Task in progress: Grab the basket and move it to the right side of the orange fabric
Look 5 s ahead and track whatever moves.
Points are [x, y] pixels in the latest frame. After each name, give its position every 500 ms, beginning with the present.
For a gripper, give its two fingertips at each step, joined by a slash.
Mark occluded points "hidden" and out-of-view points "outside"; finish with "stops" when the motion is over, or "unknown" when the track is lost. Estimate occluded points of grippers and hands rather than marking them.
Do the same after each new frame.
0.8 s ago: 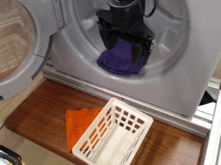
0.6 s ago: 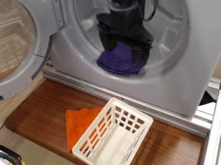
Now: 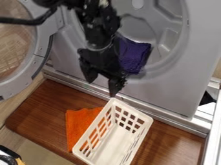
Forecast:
white plastic basket: [113, 136] [113, 136] [113, 136] [114, 135] [121, 128] [148, 129] [172, 140] [176, 151] [175, 154] [175, 152] [175, 152]
black robot gripper: [89, 83]/[113, 97] [88, 106]/[107, 119] [92, 118]/[104, 126] [95, 120]/[102, 125] [100, 113]/[106, 117] [122, 115]/[129, 118] [144, 129]/[151, 132] [149, 142]/[157, 145] [141, 142]/[157, 146] [134, 130]/[162, 136] [136, 108]/[166, 116]

